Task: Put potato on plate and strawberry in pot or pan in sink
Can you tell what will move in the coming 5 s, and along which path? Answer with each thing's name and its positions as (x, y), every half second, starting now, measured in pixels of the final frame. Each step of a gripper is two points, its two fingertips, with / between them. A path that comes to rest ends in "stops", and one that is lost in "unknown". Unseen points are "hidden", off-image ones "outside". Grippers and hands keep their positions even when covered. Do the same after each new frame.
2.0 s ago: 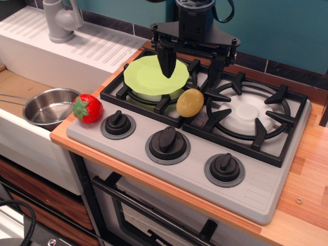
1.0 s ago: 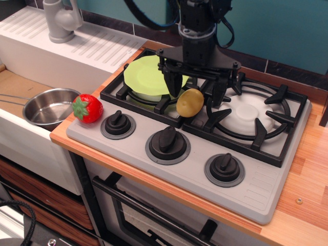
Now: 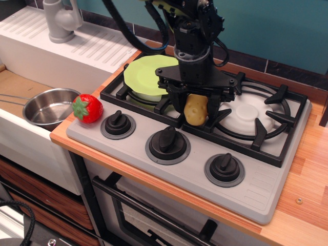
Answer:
yellow potato: (196, 109) (194, 108) (189, 81) (183, 72) (172, 53) (165, 50) (161, 60) (171, 60) (162, 58) (167, 58) (167, 58)
black robot gripper: (180, 112)/(212, 118) (179, 111)/(210, 117) (173, 85)/(207, 89) (167, 75)/(199, 81) (159, 57)/(187, 63) (152, 51)/(178, 57) (143, 53)/(173, 60) (147, 58)/(182, 68) (131, 53)/(162, 64) (117, 54)/(148, 65) (101, 53)/(131, 67)

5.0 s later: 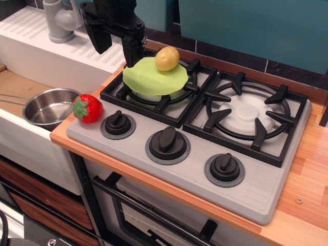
black robot gripper: (101, 53)/(131, 67) (97, 53)/(126, 67) (75, 54)/(102, 69) (63, 63)/(91, 79) (57, 78)/(89, 94) (55, 88)/(89, 105) (63, 95)/(96, 111) (69, 100)/(99, 115) (69, 100)/(99, 115) (72, 104)/(100, 119) (71, 107)/(96, 120)

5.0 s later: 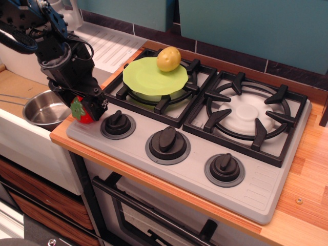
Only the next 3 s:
red strawberry: (85, 109) (79, 102) (64, 76) (52, 67) (55, 70) (56, 73) (48, 79)
black robot gripper: (71, 107)/(96, 120) (65, 101)/(90, 114) (51, 73)/(75, 87) (40, 64)/(60, 78) (44, 68)/(61, 81) (45, 71)/(63, 84) (37, 77)/(55, 90)

